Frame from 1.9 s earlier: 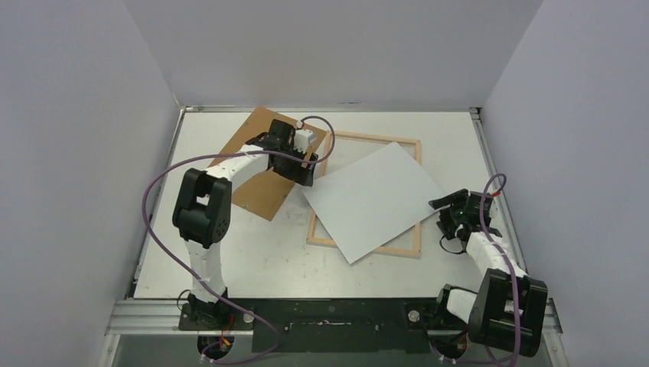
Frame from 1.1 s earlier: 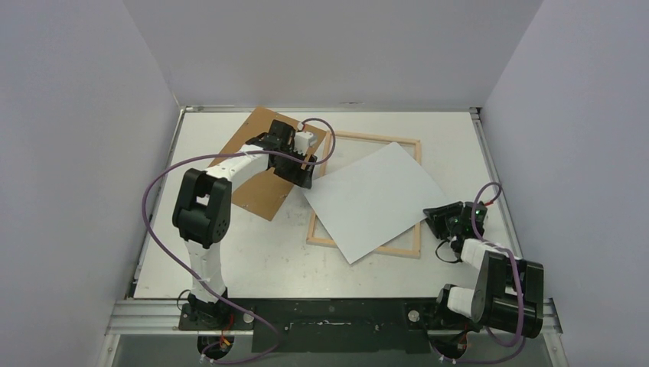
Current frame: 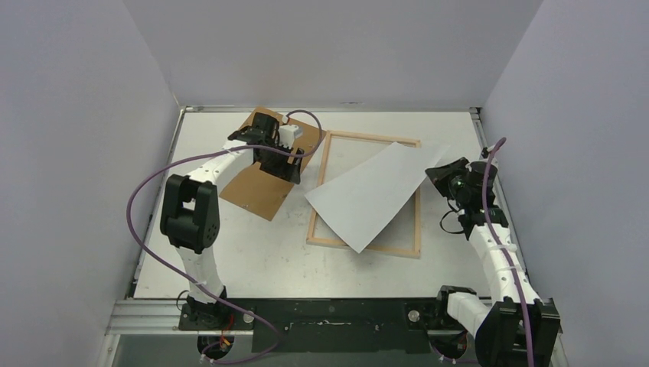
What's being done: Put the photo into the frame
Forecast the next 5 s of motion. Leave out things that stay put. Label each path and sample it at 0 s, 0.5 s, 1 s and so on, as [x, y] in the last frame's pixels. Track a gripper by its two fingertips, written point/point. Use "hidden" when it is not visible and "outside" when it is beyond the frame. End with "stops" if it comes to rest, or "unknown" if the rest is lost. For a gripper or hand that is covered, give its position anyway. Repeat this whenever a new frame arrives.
white photo sheet: [373, 192] [369, 209] [369, 195] [368, 183] [368, 186] [367, 188] stops
robot's left gripper: [282, 174]/[299, 181] [282, 174]/[299, 181] [282, 175]/[299, 181] [282, 175]/[299, 181] [281, 175]/[298, 181] [281, 175]/[298, 181] [281, 175]/[298, 181] [282, 175]/[298, 181] [274, 169]/[296, 177] [209, 145]/[236, 150] [207, 145]/[231, 149]
robot's right gripper: [427, 171]/[428, 173] [421, 181]/[422, 183] [410, 170]/[412, 171] [408, 146]/[410, 146] [402, 141]/[404, 142] [401, 144]/[403, 144] [397, 148]/[399, 149] [397, 153]/[417, 159] [403, 149]/[428, 156] [297, 162]/[324, 162] [286, 179]/[312, 182]

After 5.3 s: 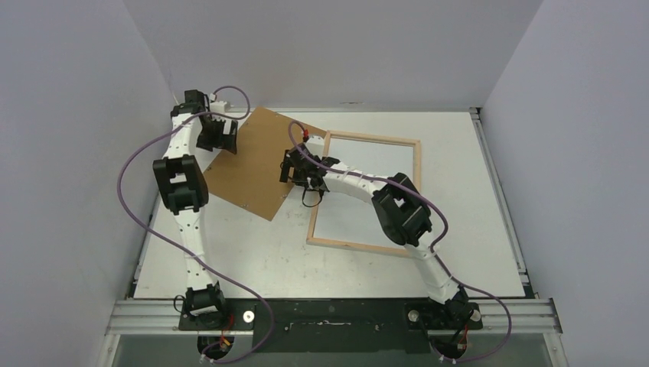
brown backing board: [264, 160] [264, 160] [259, 166] [249, 174] [243, 178] [243, 178] [243, 178] [248, 179] stops
robot's left gripper: [213, 150]/[236, 152] [219, 153]/[240, 153] [217, 165]/[236, 165] [216, 182]/[234, 179] [223, 174]/[239, 172] [191, 178]/[211, 176] [193, 180]/[213, 179] [208, 188]/[219, 187] [216, 205]/[226, 205] [197, 176]/[213, 175] [200, 182]/[215, 180]
robot's right gripper: [285, 177]/[311, 181] [281, 173]/[306, 178] [276, 172]/[301, 179] [273, 172]/[297, 180] [254, 184]/[278, 191] [266, 180]/[292, 184] [267, 185]/[292, 189] [265, 186]/[290, 191] [270, 192]/[296, 196] [272, 184]/[298, 187] [274, 183]/[301, 186]

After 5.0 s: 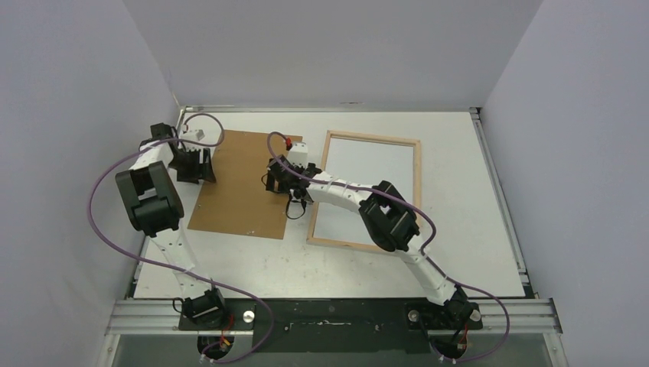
white photo sheet: [368, 192] [368, 192] [369, 192] [374, 191] [378, 191] [381, 191] [384, 191] stops
wooden picture frame: [368, 192] [368, 192] [369, 192] [374, 191] [379, 191] [382, 191] [385, 191] stops
brown backing board: [248, 182] [252, 189] [256, 195] [270, 199] [277, 201] stops
robot's left gripper: [200, 182]/[215, 180] [208, 188]/[220, 187] [211, 193]/[222, 192] [216, 194]/[226, 192] [229, 200]/[238, 198] [222, 204]/[232, 202] [221, 204]/[231, 203] [222, 205]/[233, 203] [227, 204]/[230, 204] [221, 202]/[222, 202] [228, 198]/[229, 198]
robot's right gripper: [274, 183]/[301, 186] [270, 183]/[296, 189] [273, 195]/[299, 202] [271, 199]/[297, 206] [257, 184]/[284, 191] [283, 194]/[311, 197] [301, 200]/[328, 204] [304, 199]/[331, 204] [302, 198]/[329, 203] stops

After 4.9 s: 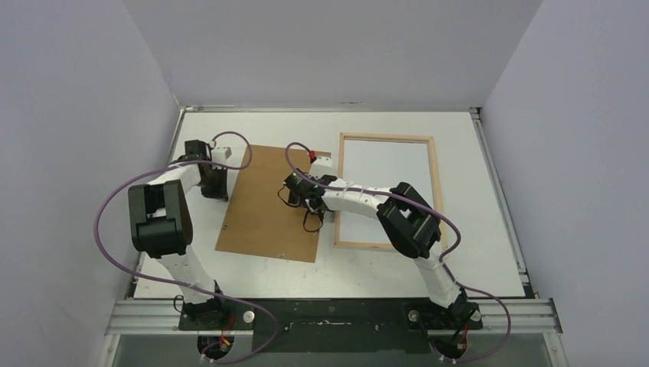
brown backing board: [277, 201] [277, 201] [276, 203] [276, 201] [284, 201] [300, 205] [310, 207] stops
robot's left gripper: [227, 199]/[228, 199] [229, 198]/[230, 198] [229, 197]/[230, 197] [230, 197]/[231, 197] [243, 194]/[244, 194] [259, 195]/[259, 195] [263, 197]/[264, 197] [268, 200]/[269, 200] stops
robot's right gripper: [299, 197]/[327, 202] [297, 197]/[325, 202] [295, 198]/[323, 203] [293, 189]/[322, 196] [303, 193]/[333, 201] [322, 193]/[350, 204] [332, 197]/[358, 210] [336, 201]/[361, 214] [345, 200]/[369, 214] [348, 207]/[366, 218] [349, 208]/[361, 216]

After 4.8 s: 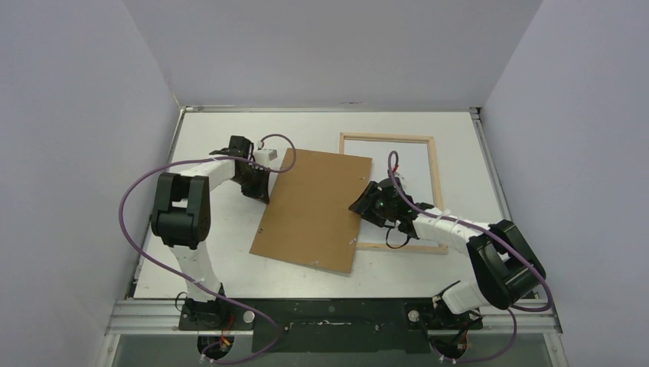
brown backing board: [314, 209] [314, 209] [314, 209] [312, 207] [309, 204] [307, 200] [310, 191] [337, 164] [395, 127] [435, 127] [446, 128]
robot's left gripper: [268, 202]/[269, 202] [267, 202]/[268, 202] [268, 202]/[268, 202] [266, 202]/[267, 202] [264, 202]/[265, 202] [264, 202]/[265, 202] [262, 204]/[266, 205] [237, 167]/[252, 168] [278, 181]/[290, 184] [316, 184]/[328, 187] [332, 190]/[345, 194]
robot's right gripper: [350, 208]/[361, 215] [349, 210]/[362, 218] [348, 210]/[360, 217] [352, 212]/[356, 215] [347, 206]/[353, 210] [333, 190]/[338, 194] [337, 186]/[339, 187] [365, 150]/[366, 152] [443, 123]/[445, 125] [469, 127]/[470, 129] [478, 127]/[479, 130]

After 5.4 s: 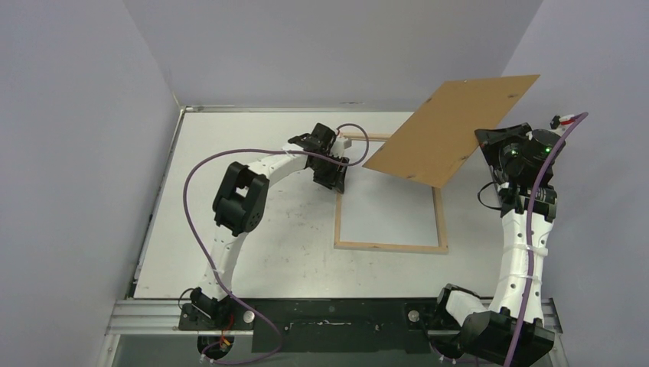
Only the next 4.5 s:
white photo sheet: [387, 191] [383, 192] [372, 193] [337, 194] [307, 190] [300, 189] stops
wooden picture frame: [388, 191] [384, 192] [373, 193] [338, 194] [307, 190] [300, 189] stops
brown backing board: [446, 131] [445, 130] [441, 131] [422, 136] [385, 143] [353, 146] [315, 153] [286, 185] [292, 182] [294, 177]
robot's left gripper: [333, 188]/[343, 191] [337, 189]/[342, 190] [322, 189]/[326, 189] [286, 190]/[290, 190] [252, 196]/[256, 194] [234, 193]/[256, 185] [193, 104]/[221, 115] [233, 125]/[248, 142] [239, 152]/[240, 153] [246, 148]/[247, 150]
robot's right gripper: [478, 131]/[479, 134] [478, 132]/[479, 135] [474, 132]/[475, 134] [462, 137]/[462, 139] [418, 139]/[419, 141] [387, 140]/[388, 141] [351, 140]/[352, 141] [326, 163]/[326, 162] [331, 161]/[332, 160] [354, 138]/[356, 135]

